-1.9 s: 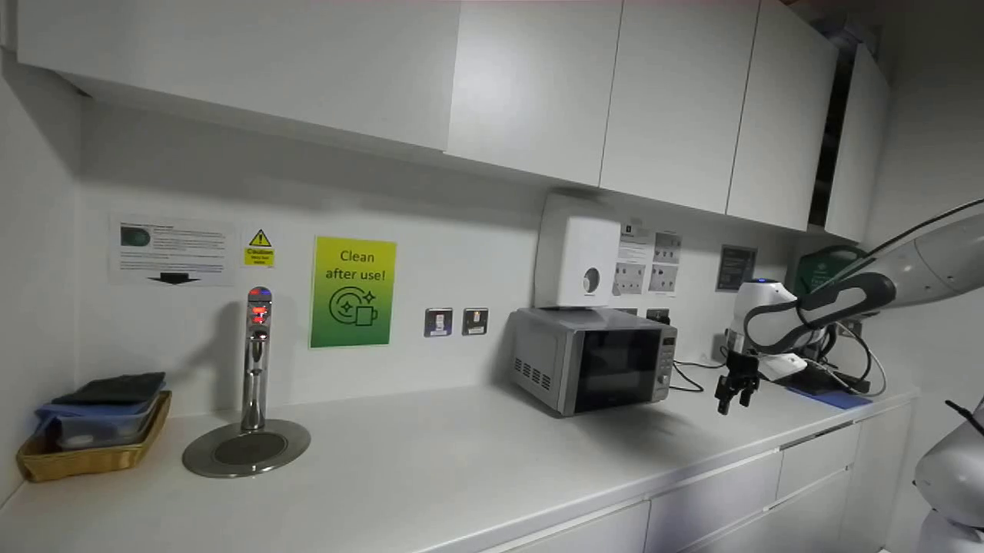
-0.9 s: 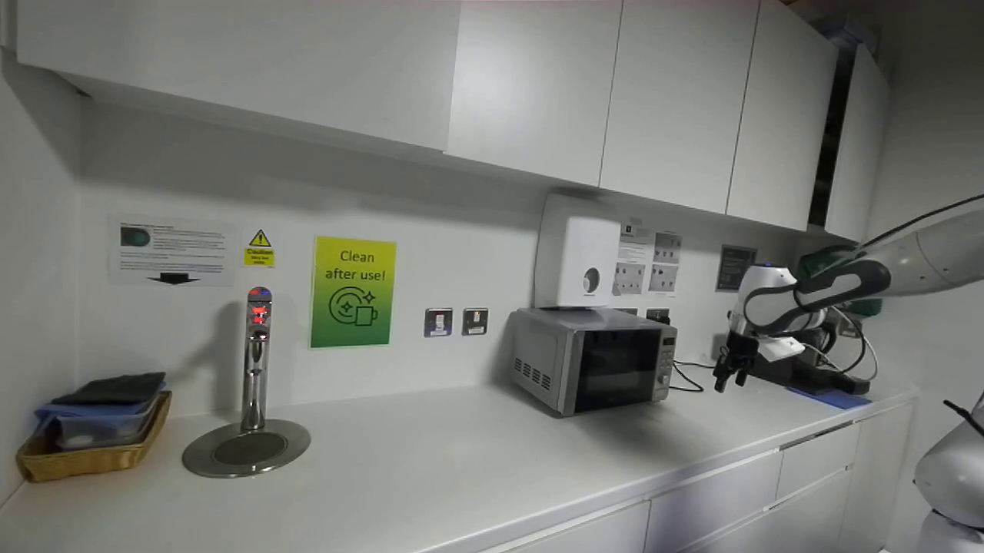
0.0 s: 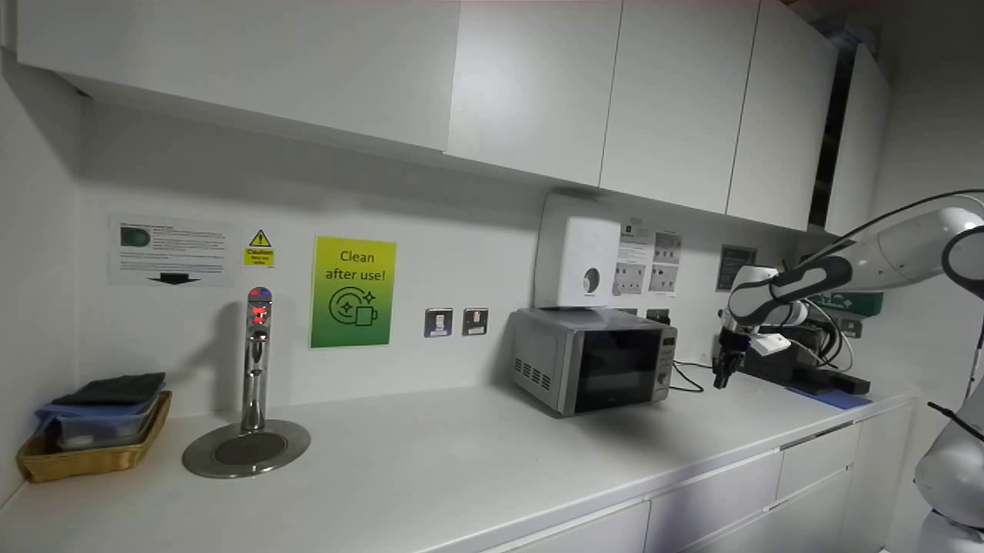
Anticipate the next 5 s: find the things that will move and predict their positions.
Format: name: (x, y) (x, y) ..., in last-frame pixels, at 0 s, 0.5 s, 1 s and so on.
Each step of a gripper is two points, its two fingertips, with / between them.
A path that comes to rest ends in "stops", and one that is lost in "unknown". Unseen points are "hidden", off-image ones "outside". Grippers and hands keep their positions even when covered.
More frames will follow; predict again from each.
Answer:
gripper: (721, 385)/(717, 387) (713, 393)/(713, 393) (700, 390)/(700, 390) (692, 391)/(691, 391) (691, 391)/(691, 391) (691, 397)/(691, 397) (691, 402)/(691, 402) (688, 401)/(688, 401) (686, 397)/(686, 397) (682, 391)/(682, 391) (681, 388)/(681, 388)

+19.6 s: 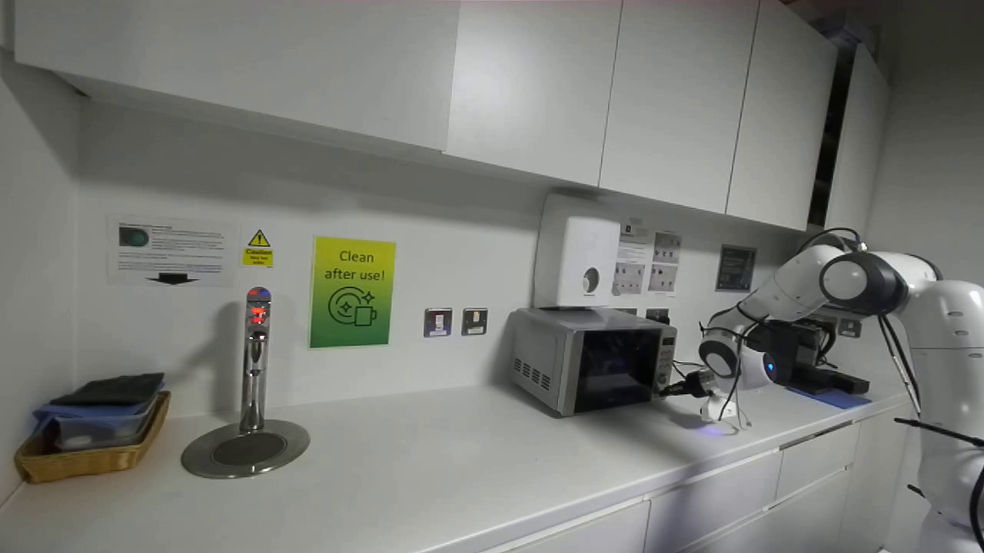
gripper: (660, 396)/(660, 396) (659, 395)/(659, 395) (657, 395)/(657, 395) (658, 395)/(657, 395) (658, 395)/(658, 395) (660, 395)/(660, 395) (667, 394)/(666, 394) (675, 380)/(675, 380) (688, 378)/(688, 378) (702, 386)/(702, 386) (707, 384)/(707, 385)

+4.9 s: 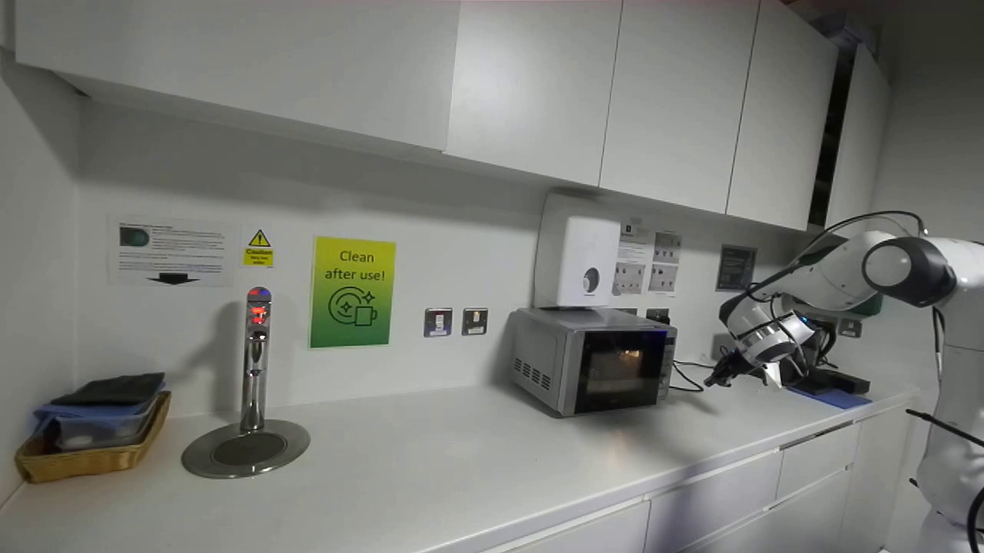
gripper: (707, 384)/(707, 385) (711, 387)/(711, 387) (713, 389)/(713, 389) (713, 387)/(713, 387) (710, 384)/(710, 385) (704, 377)/(704, 377) (698, 372)/(698, 372) (698, 371)/(698, 372) (698, 371)/(698, 372) (697, 372)/(697, 372) (687, 363)/(687, 363)

